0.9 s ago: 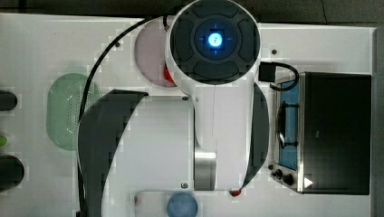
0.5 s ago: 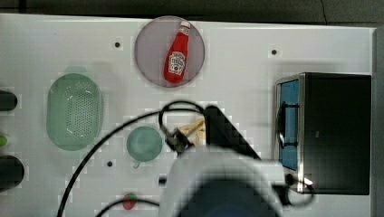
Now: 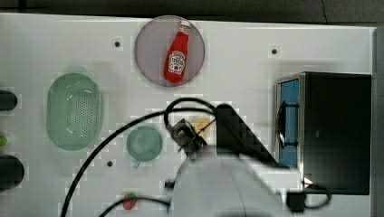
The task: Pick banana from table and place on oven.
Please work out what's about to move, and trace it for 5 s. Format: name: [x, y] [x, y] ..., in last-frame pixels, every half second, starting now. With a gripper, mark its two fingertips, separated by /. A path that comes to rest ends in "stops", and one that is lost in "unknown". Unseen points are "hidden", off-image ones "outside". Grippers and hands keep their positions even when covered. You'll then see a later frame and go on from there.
peeled toy banana: [194, 131] [194, 131] [194, 131] hidden hidden [193, 131] hidden hidden [253, 116] [296, 126] [331, 143]
gripper: [222, 171]/[191, 133] [217, 149]/[198, 123] [208, 144]/[190, 122] [204, 133]/[188, 113] [200, 141]/[185, 123] [194, 129]/[187, 121] [193, 132]/[186, 124] [197, 125]/[189, 115] [238, 116]/[229, 103] [312, 127]/[303, 116] [358, 145]/[349, 136]

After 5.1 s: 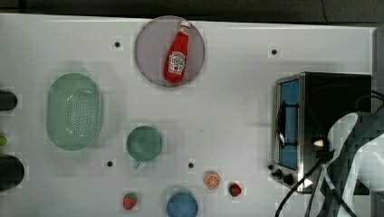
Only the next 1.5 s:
peeled toy banana: [337, 147] hidden hidden [331, 140]
gripper: [360, 147]/[347, 136] [363, 138]/[335, 119] [367, 138]/[333, 120] [381, 169]/[341, 132]

